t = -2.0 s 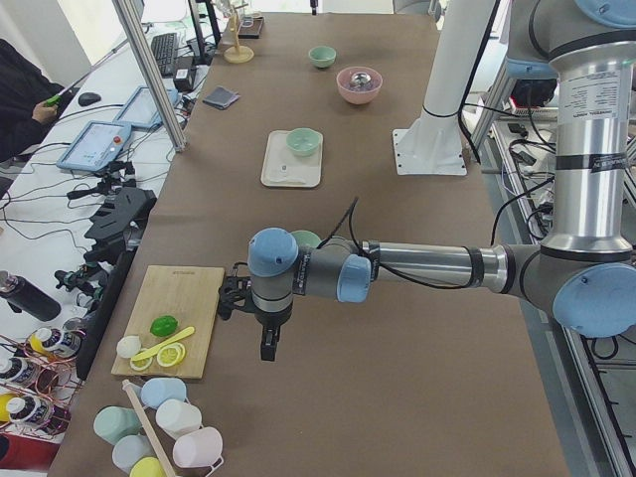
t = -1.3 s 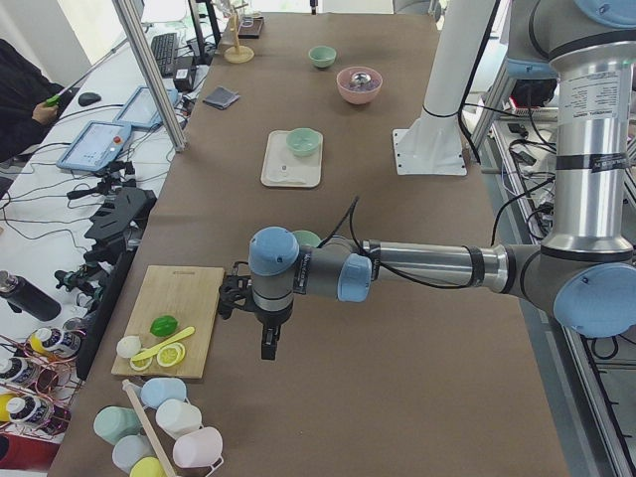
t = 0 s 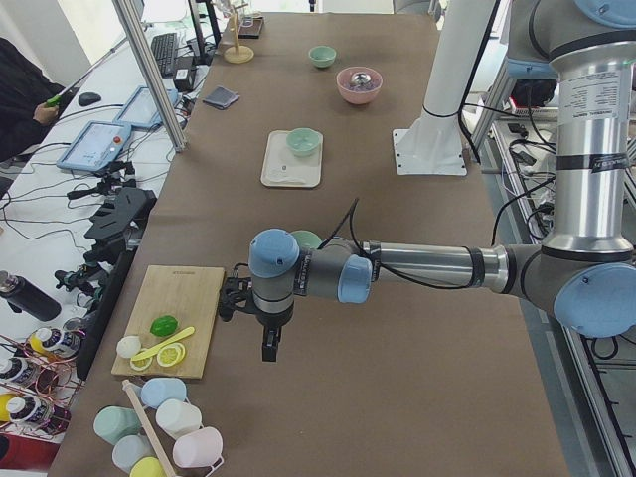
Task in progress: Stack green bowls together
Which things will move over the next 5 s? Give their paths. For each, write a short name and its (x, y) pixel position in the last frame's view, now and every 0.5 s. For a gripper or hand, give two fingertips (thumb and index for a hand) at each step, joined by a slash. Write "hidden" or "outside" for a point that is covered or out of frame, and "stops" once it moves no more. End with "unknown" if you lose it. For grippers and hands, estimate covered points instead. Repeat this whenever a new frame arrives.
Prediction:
robot's left gripper: (272, 355)/(277, 319) (270, 354)/(276, 318) (269, 353)/(275, 317) (269, 353)/(275, 318) (268, 352)/(274, 317) (265, 348)/(271, 312) (252, 325)/(262, 293) (250, 300)/(259, 270) (257, 275)/(263, 247) (264, 266)/(269, 239) (274, 264)/(280, 240)
robot's right gripper: (312, 10)/(314, 2) (312, 10)/(314, 2) (312, 10)/(314, 2) (312, 11)/(313, 3) (312, 12)/(313, 4) (311, 12)/(313, 4) (312, 13)/(313, 5) (312, 13)/(313, 5) (312, 14)/(313, 7) (312, 20)/(313, 12) (312, 25)/(313, 17)

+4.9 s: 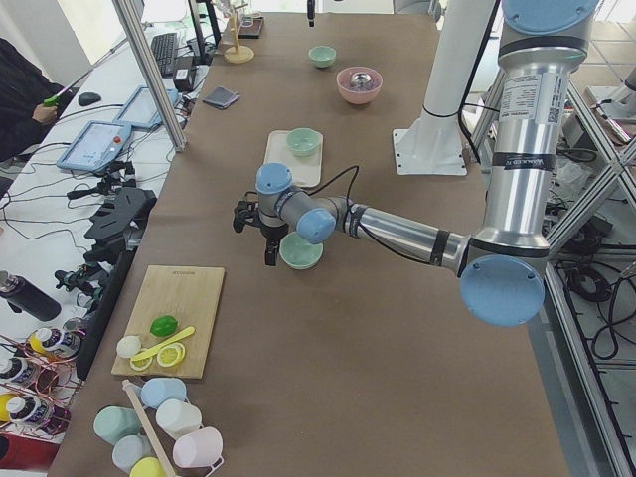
green bowl: (301, 249) (301, 249) (301, 249) (301, 249) (301, 249) (301, 249) (301, 249) (303, 248) (298, 234) (291, 215) (286, 200)
hand on the left: (48, 103)/(56, 109) (48, 103)/(56, 109) (48, 103)/(56, 109) (48, 103)/(56, 109) (48, 104)/(56, 110) (47, 105)/(55, 111) (37, 107)/(45, 113) (27, 107)/(35, 113) outside outside outside
robot's left gripper: (272, 264)/(278, 239) (289, 273)/(295, 250) (296, 273)/(300, 259) (297, 273)/(300, 262) (296, 274)/(299, 263) (297, 272)/(299, 265) (299, 271)/(300, 264) (299, 268)/(300, 265) (302, 259)/(302, 258) (292, 239)/(293, 238) (282, 210)/(282, 209)

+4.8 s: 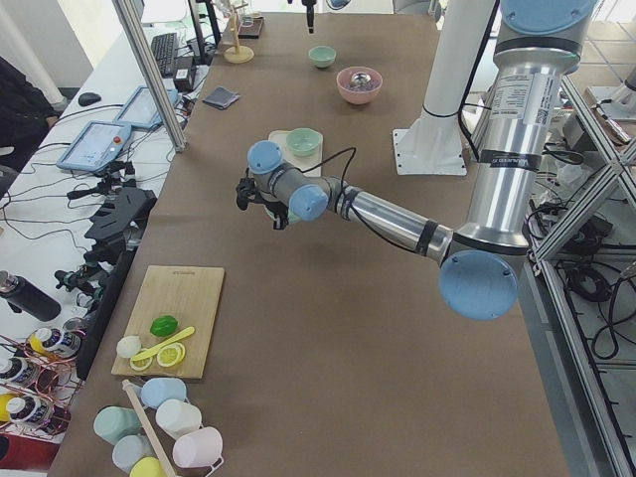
green bowl: (287, 204) (284, 195) (282, 186) (280, 182) (280, 183) (280, 183) (280, 183) (280, 183) (280, 183) (281, 178) (284, 158)
robot's left gripper: (285, 221)/(285, 220) (281, 204)/(281, 203) (280, 202)/(280, 201) (280, 202)/(280, 201) (280, 203)/(280, 202) (280, 203)/(280, 202) (280, 203)/(280, 202) (280, 202)/(280, 201) (280, 202)/(280, 202) (279, 200)/(279, 200) (280, 174)/(280, 173)
robot's right gripper: (311, 32)/(311, 23) (312, 38)/(312, 29) (316, 47)/(315, 38) (317, 51)/(317, 42) (320, 51)/(319, 44) (321, 50)/(320, 46) (321, 49)/(321, 47) (321, 48)/(321, 47) (322, 47)/(322, 47) (320, 42)/(320, 41) (315, 36)/(315, 36)

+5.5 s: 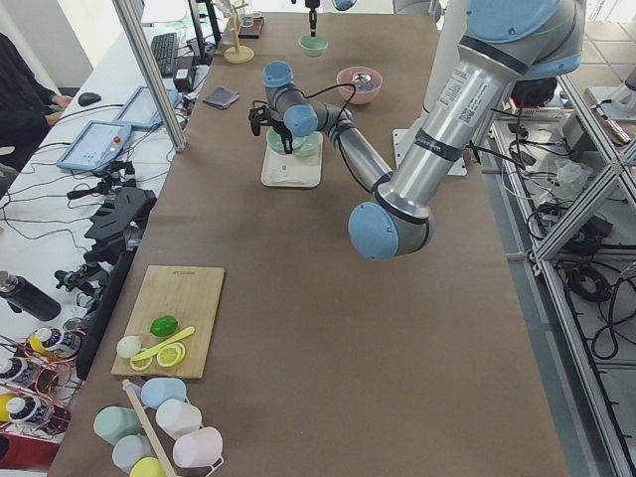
green bowl: (286, 139) (292, 134) (298, 129) (300, 131) (301, 135) (302, 137) stops
hand on the left: outside outside (57, 108)/(63, 112) (43, 114)/(54, 123) (26, 122)/(44, 135) (42, 114)/(54, 123) (57, 107)/(63, 112) outside outside outside outside
robot's left gripper: (289, 153)/(288, 152) (295, 140)/(295, 139) (303, 138)/(303, 137) (303, 142)/(303, 141) (304, 144)/(304, 144) (304, 147)/(304, 146) stops

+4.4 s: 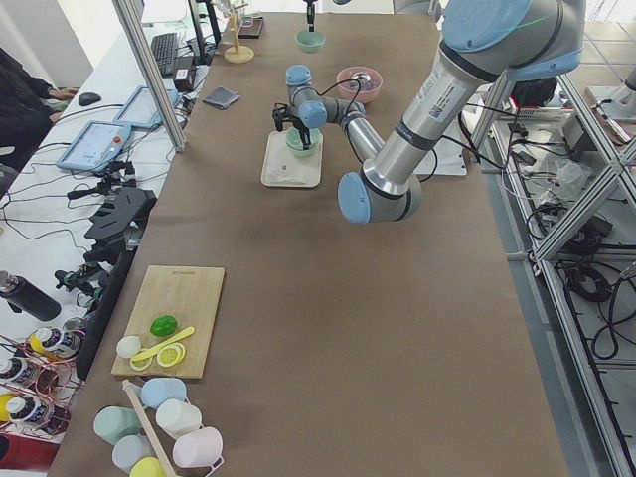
green bowl: (310, 42) (310, 42) (310, 42) (310, 41) (308, 39) (303, 35) (304, 58) (305, 83) (303, 105) (301, 118) (303, 123)
robot's left gripper: (306, 149)/(306, 148) (306, 150)/(306, 150) (306, 150)/(306, 149) (307, 153)/(306, 144) (303, 155)/(301, 138) (289, 175)/(292, 156) (275, 193)/(280, 173) (270, 202)/(276, 181) stops
robot's right gripper: (311, 30)/(311, 30) (312, 30)/(312, 30) (311, 30)/(312, 30) (311, 30)/(311, 30) (310, 26)/(310, 26) (305, 21)/(305, 21) (306, 43)/(306, 43) (306, 72)/(306, 71) (302, 94)/(302, 94) (301, 105)/(302, 105) (303, 110)/(303, 110)

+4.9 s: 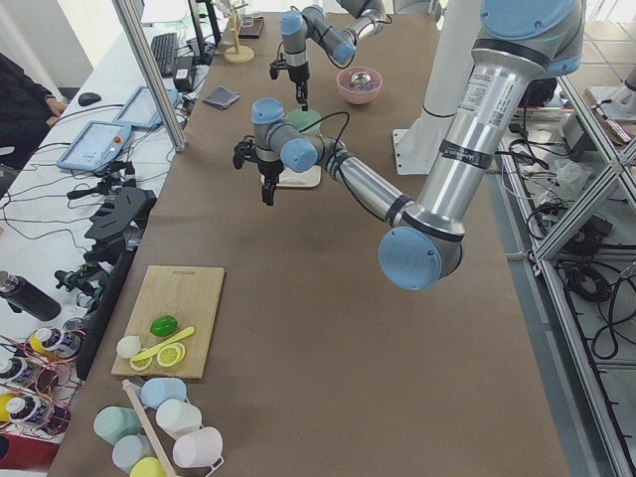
green bowl: (303, 122) (303, 125) (303, 128) (303, 130) (303, 131) stops

